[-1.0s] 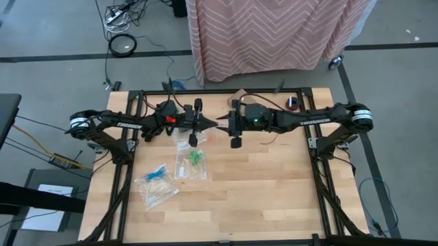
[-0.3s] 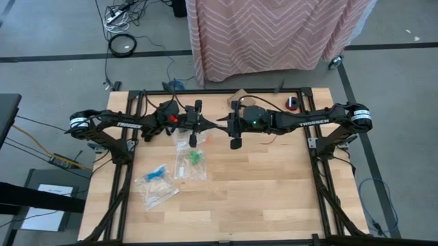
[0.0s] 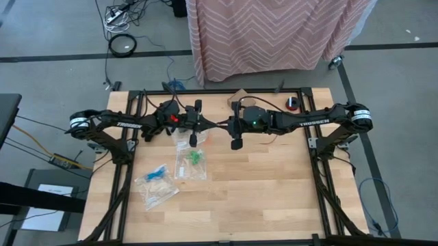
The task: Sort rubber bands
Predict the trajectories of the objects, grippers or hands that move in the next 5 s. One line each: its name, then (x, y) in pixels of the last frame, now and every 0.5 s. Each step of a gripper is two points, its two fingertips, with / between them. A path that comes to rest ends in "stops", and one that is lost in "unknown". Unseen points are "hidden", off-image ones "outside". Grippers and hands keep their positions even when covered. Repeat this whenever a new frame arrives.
clear bag of orange rubber bands: (213, 132) (214, 131) (214, 131) (213, 129) (211, 128) (211, 128) (209, 123) (199, 112) (197, 110) (202, 114) (209, 120)
robot's left gripper: (217, 127)/(217, 127) (218, 125)/(218, 125) (218, 123)/(218, 123) (213, 121)/(213, 121) (213, 120)/(213, 120) (213, 120)/(213, 120) (212, 117)/(212, 117) (199, 97)/(199, 97) (178, 93)/(178, 93) (189, 98)/(189, 98) (215, 108)/(215, 109)
robot's right gripper: (218, 124)/(218, 123) (219, 123)/(219, 123) (220, 122)/(220, 122) (221, 121)/(221, 121) (222, 122)/(222, 122) (222, 121)/(222, 121) (224, 122)/(224, 117) (240, 106)/(242, 98) (241, 109)/(243, 101) stops

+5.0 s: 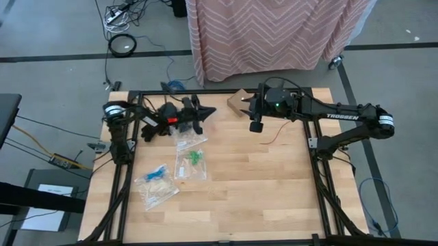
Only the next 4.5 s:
clear bag of orange rubber bands: (209, 120) (219, 120) (222, 135) (228, 138) stops
robot's left gripper: (215, 108)/(215, 109) (219, 108)/(219, 108) (220, 131)/(218, 134) (213, 145)/(209, 148) (169, 113)/(164, 119) (148, 127)/(146, 131) (144, 140)/(141, 144) (147, 142)/(144, 145) stops
robot's right gripper: (240, 110)/(242, 102) (241, 111)/(242, 103) (241, 111)/(242, 102) (240, 114)/(242, 104) (270, 127)/(268, 117) (280, 138)/(278, 128) (275, 154)/(273, 144) stops

